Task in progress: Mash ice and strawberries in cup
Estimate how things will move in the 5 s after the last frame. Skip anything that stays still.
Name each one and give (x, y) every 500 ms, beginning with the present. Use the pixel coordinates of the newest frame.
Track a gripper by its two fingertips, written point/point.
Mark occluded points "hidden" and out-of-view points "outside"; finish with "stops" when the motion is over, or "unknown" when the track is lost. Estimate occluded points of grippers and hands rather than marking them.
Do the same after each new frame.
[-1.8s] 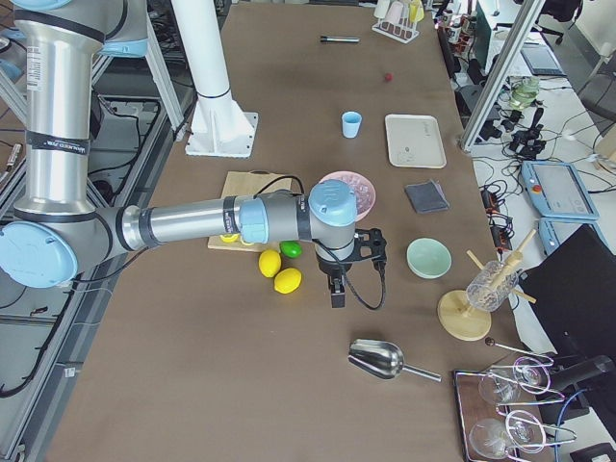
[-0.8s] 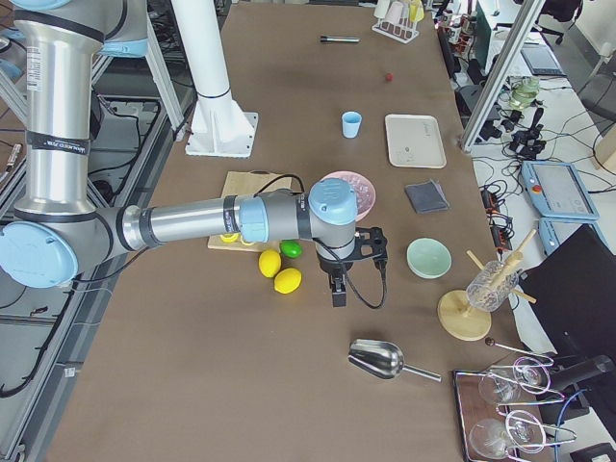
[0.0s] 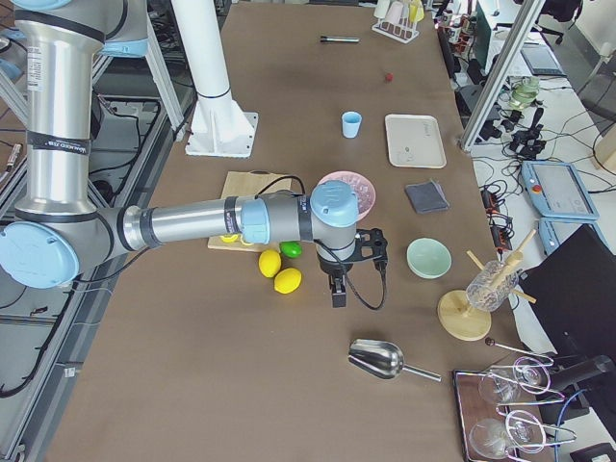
robot's right gripper: (335, 268)/(339, 301) (356, 247)/(364, 278) (381, 201)/(393, 227) (382, 182)/(392, 205) (381, 170)/(389, 191) (369, 161)/(376, 180) (351, 178)/(354, 195) (347, 190)/(350, 206) (344, 189)/(347, 202) (339, 187)/(342, 201) (333, 191)/(336, 203)

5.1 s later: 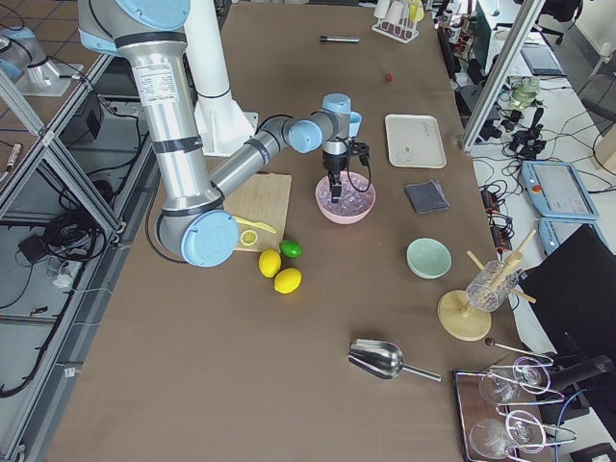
clear ice cube: (325, 204) (325, 204) (325, 204) (324, 204) (324, 203) (331, 187) (345, 159) (357, 132) (359, 125) (360, 118) hidden
robot's right gripper: (332, 191)/(334, 203) (328, 193)/(330, 203) (325, 195)/(326, 204) (323, 197)/(324, 203) (322, 199)/(323, 204) (323, 196)/(324, 200) (337, 167)/(338, 171) (357, 128)/(358, 132) (366, 112)/(366, 117) (365, 107)/(365, 112) (358, 107)/(358, 112)

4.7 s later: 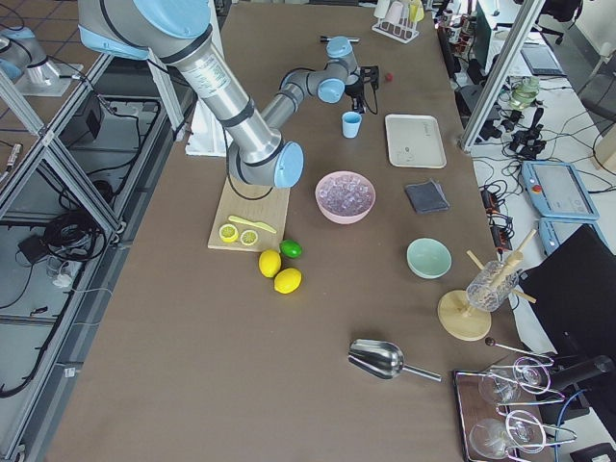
robot's right gripper: (362, 107)/(362, 112) (358, 107)/(357, 112) (356, 102)/(355, 116) (357, 123)/(358, 141) (352, 159)/(354, 177) (346, 177)/(348, 194) (335, 183)/(341, 199) (333, 188)/(339, 203) (329, 194)/(335, 208) (328, 197)/(334, 210) (326, 200)/(330, 209)

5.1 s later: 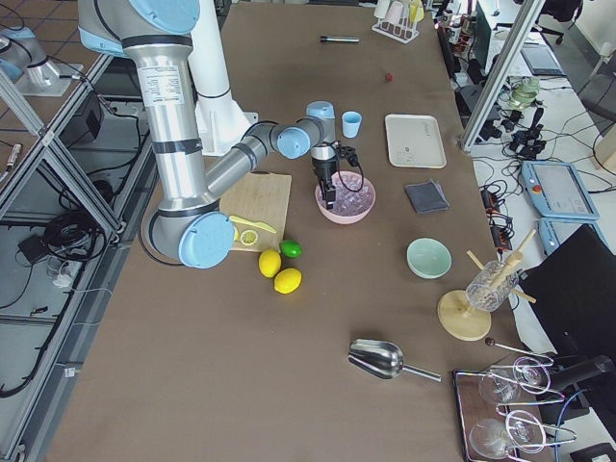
clear ice cube: (329, 209) (329, 209) (329, 209) (334, 198) (341, 185) (346, 162) (352, 137) (357, 113) hidden hidden hidden
robot's right gripper: (325, 200)/(329, 209) (324, 203)/(328, 211) (325, 206)/(328, 212) (325, 206)/(328, 210) (336, 187)/(338, 191) (351, 136)/(353, 140) (358, 109)/(357, 114) (359, 100)/(358, 105) (357, 104)/(356, 110) (358, 100)/(356, 116) (361, 122)/(370, 138)

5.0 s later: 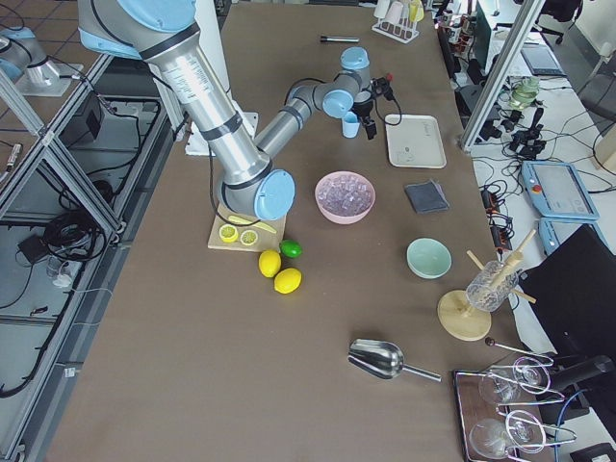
robot's right gripper: (360, 122)/(370, 138) (366, 145)/(383, 159) (356, 171)/(375, 183) (349, 175)/(365, 186) (351, 178)/(362, 185) (353, 180)/(362, 185) (353, 182)/(361, 187) (353, 183)/(359, 187) (354, 182)/(357, 185) (354, 181)/(358, 184) (350, 177)/(363, 187)

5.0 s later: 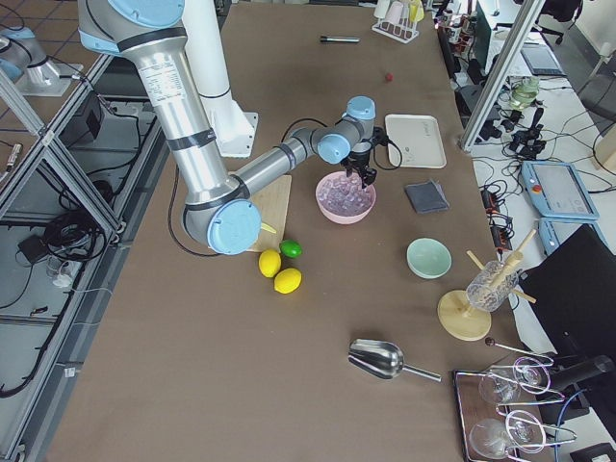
clear ice cube: (356, 185) (357, 183) (358, 181) (358, 174) (354, 150) (350, 125) (348, 113) (350, 115) hidden hidden hidden
robot's right gripper: (350, 177)/(363, 187) (349, 179)/(361, 188) (353, 181)/(359, 186) (357, 171)/(363, 176) (352, 138)/(356, 143) (348, 108)/(350, 112) (345, 107)/(347, 112) (349, 111)/(351, 116) (349, 109)/(353, 117) (349, 104)/(356, 119) (374, 129)/(382, 147)

